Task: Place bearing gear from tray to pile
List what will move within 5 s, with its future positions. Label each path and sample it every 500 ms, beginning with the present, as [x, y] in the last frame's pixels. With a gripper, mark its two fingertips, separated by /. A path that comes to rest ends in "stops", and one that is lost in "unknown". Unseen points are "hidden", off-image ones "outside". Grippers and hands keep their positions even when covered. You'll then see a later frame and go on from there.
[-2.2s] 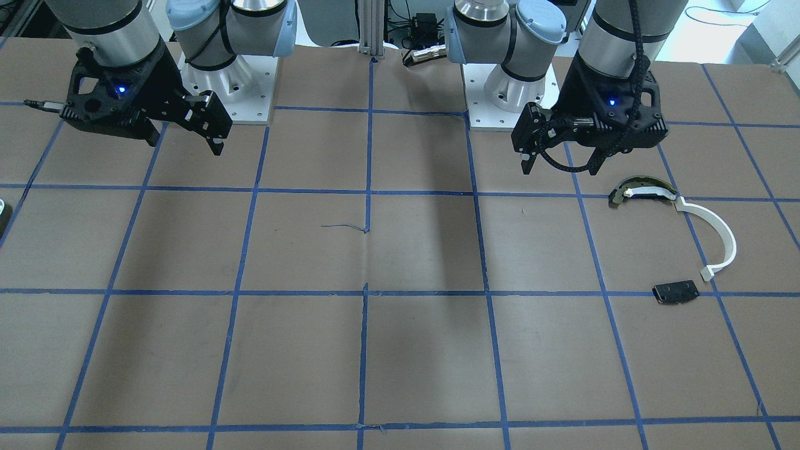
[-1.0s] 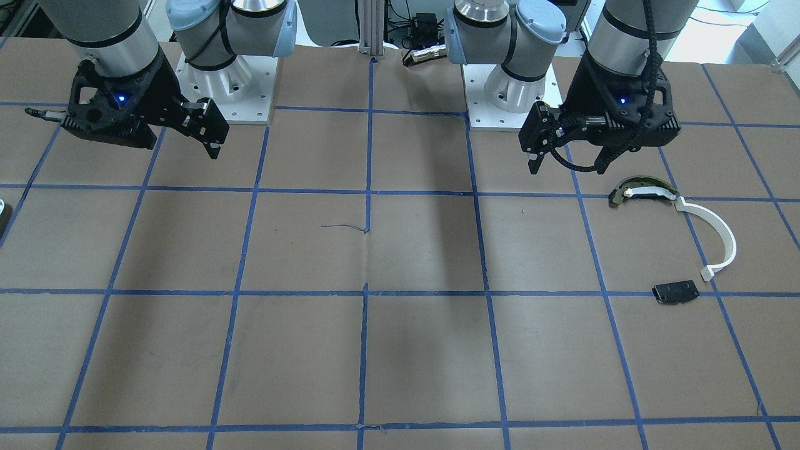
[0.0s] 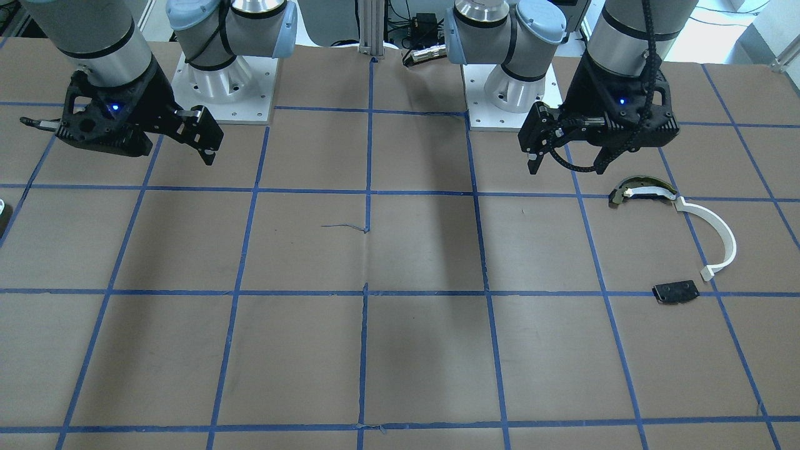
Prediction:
robot's right gripper: [207, 160]/[150, 151] [111, 163]/[49, 170] outside outside outside outside outside outside outside outside outside

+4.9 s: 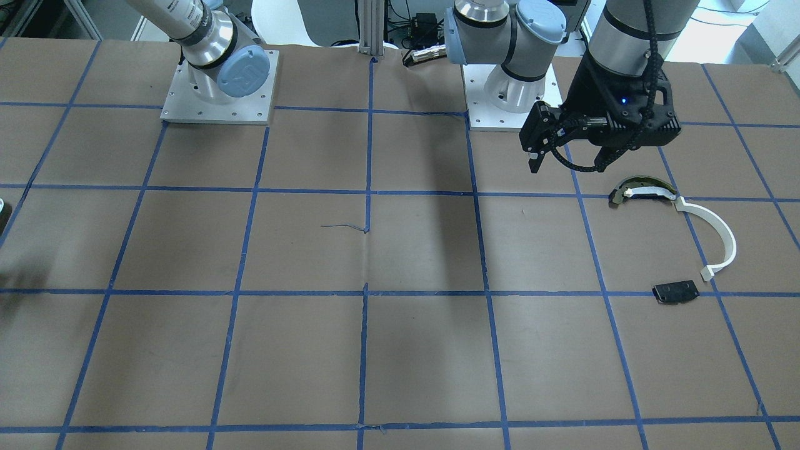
robot's left gripper: [594, 169]/[535, 169] [595, 169]/[535, 169] [596, 169]/[535, 169] [595, 169]/[535, 169] [593, 169]/[533, 169] [586, 171]/[527, 171] [527, 189]/[473, 190] [447, 236]/[400, 239] [416, 251]/[373, 254] [410, 257]/[368, 261] [407, 256]/[371, 259]
robot's right gripper: outside [78, 296]/[70, 308] [273, 296]/[269, 308] [356, 268]/[354, 278] [388, 247]/[386, 258] [376, 240]/[362, 278] [242, 277]/[193, 299] [58, 265]/[5, 264] outside outside outside

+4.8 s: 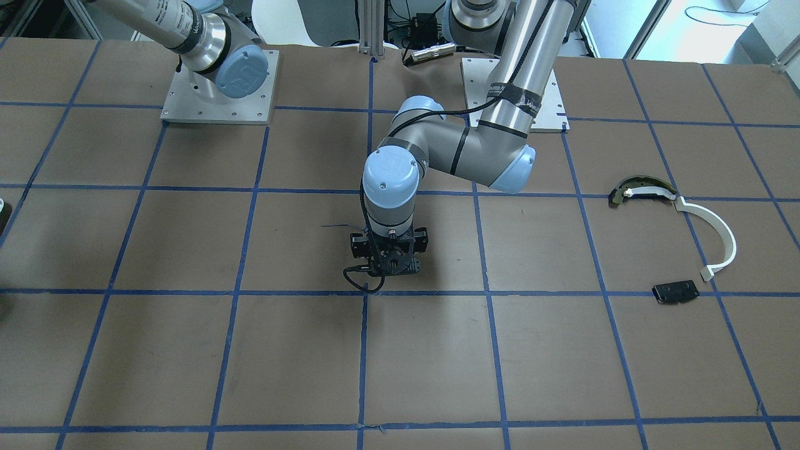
robot's left gripper: [408, 257]/[370, 260] [405, 256]/[373, 258] [394, 259]/[384, 260] [451, 263]/[439, 263] [598, 263]/[586, 261] [655, 259]/[645, 257] [659, 263]/[647, 261] [664, 255]/[630, 249] [620, 247]/[580, 244] [570, 253]/[528, 251] [537, 250]/[497, 251]
robot's right gripper: outside outside outside outside outside outside outside [34, 267]/[23, 263] [237, 269]/[226, 265] [358, 245]/[348, 241] [389, 244]/[380, 239]

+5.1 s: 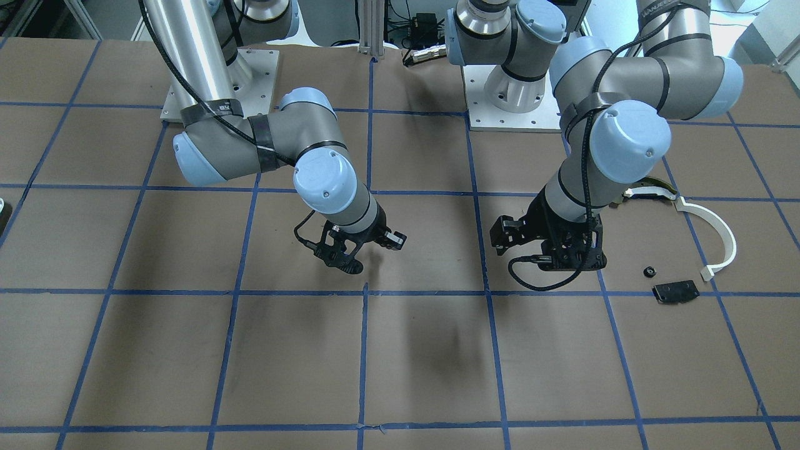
robot's left gripper: [534, 250]/[493, 251] [512, 245]/[472, 247] [453, 236]/[415, 237] [413, 246]/[378, 249] [402, 252]/[370, 254] [399, 251]/[371, 253] [393, 254]/[382, 255] [462, 260]/[451, 260] [612, 266]/[600, 266] [639, 283]/[628, 282] [650, 284]/[639, 283]
robot's right gripper: [390, 246]/[381, 241] [387, 266]/[359, 252] [303, 290]/[265, 270] [211, 264]/[166, 245] [172, 223]/[118, 205] [188, 209]/[132, 195] [208, 191]/[149, 182] [206, 185]/[145, 177] [204, 182]/[144, 173] stops

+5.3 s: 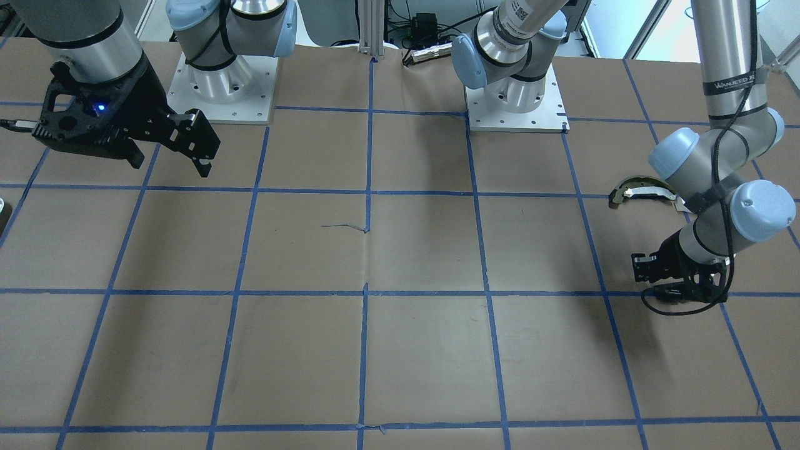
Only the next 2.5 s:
robot's left gripper: [648, 279]/[637, 278] [646, 277]/[635, 276] [653, 277]/[629, 275] [634, 254]/[602, 253] [571, 216]/[520, 214] [571, 165]/[510, 161]
robot's right gripper: [204, 172]/[143, 164] [213, 151]/[153, 145] stops

